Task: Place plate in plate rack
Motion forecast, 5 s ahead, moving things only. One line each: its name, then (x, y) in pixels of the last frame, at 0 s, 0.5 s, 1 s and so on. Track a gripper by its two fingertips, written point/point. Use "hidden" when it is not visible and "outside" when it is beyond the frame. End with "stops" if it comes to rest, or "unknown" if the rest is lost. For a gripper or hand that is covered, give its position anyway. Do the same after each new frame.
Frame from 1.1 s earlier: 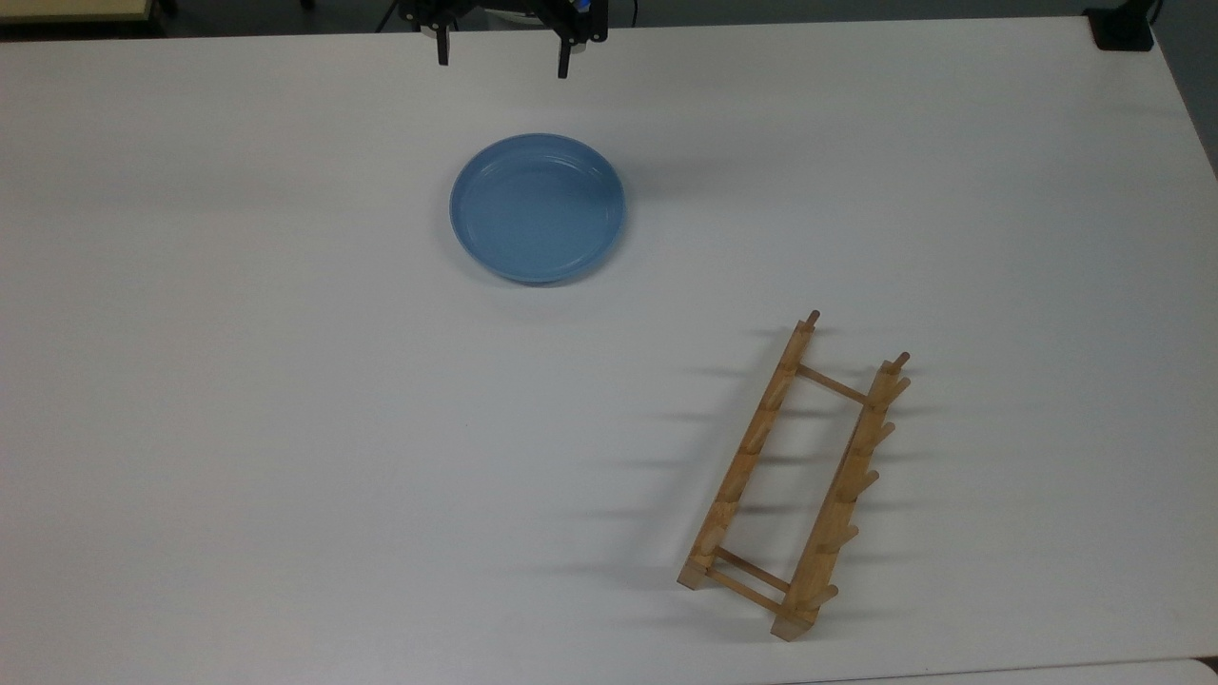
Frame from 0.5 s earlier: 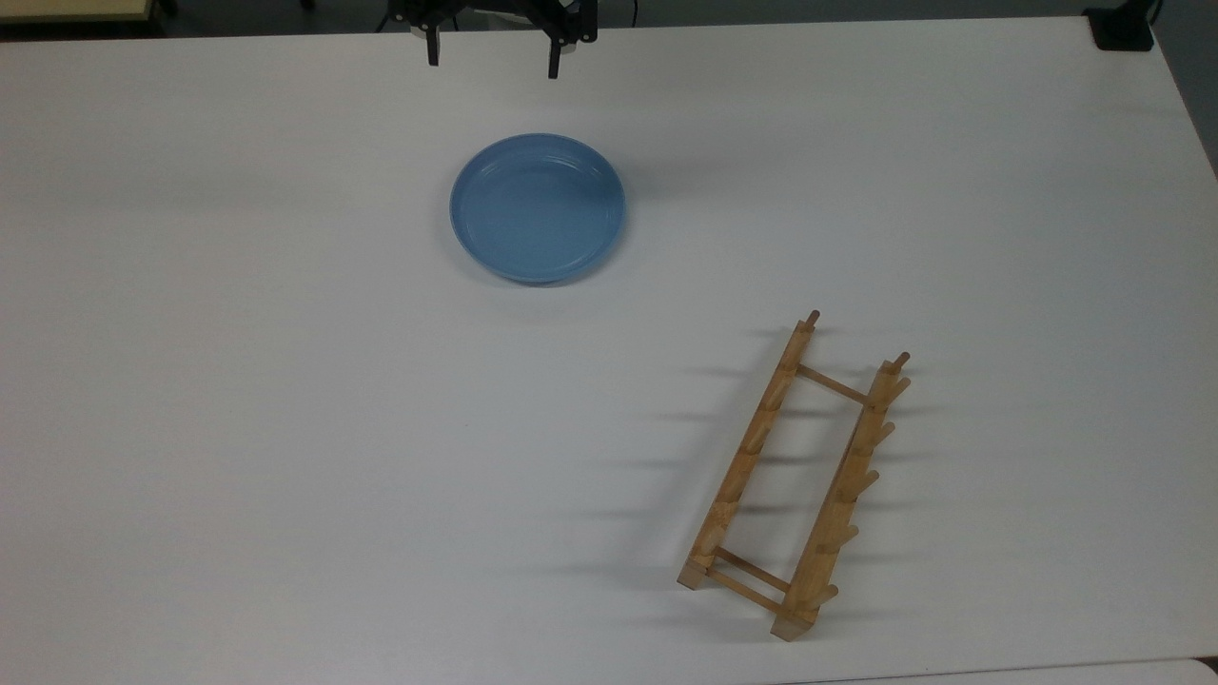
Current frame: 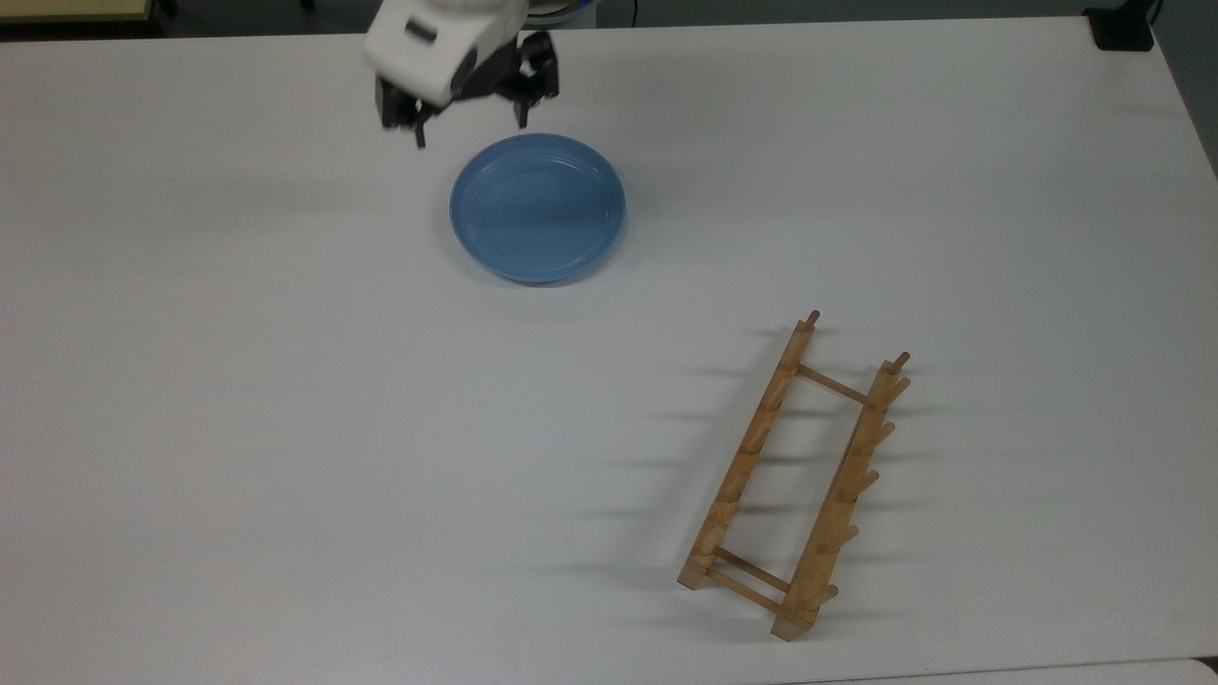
blue plate: (537, 209) (537, 209) (537, 209) (537, 211) (533, 232) (646, 246) (809, 313) (853, 365) (859, 376) stops
black robot gripper: (421, 147)/(523, 127) (391, 227)/(476, 206) (417, 247)/(488, 227) (456, 242)/(470, 237) (447, 250)/(454, 248) (537, 239)/(548, 237) (690, 278)/(703, 279) (747, 323)/(760, 322) (767, 336)/(781, 334) (775, 340)/(788, 338) (775, 335)/(802, 338)

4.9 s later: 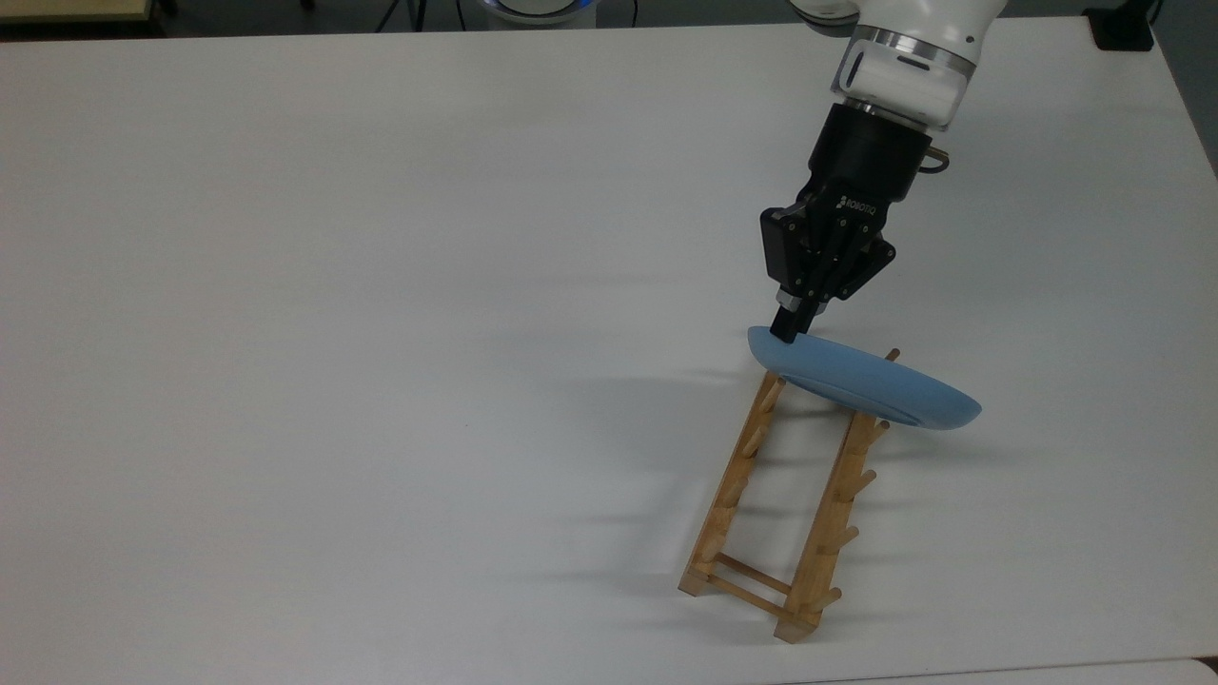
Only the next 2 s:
black robot gripper: (782, 339)/(795, 337) (757, 324)/(821, 340) (731, 274)/(829, 288) (605, 170)/(720, 180) (453, 95)/(575, 101)

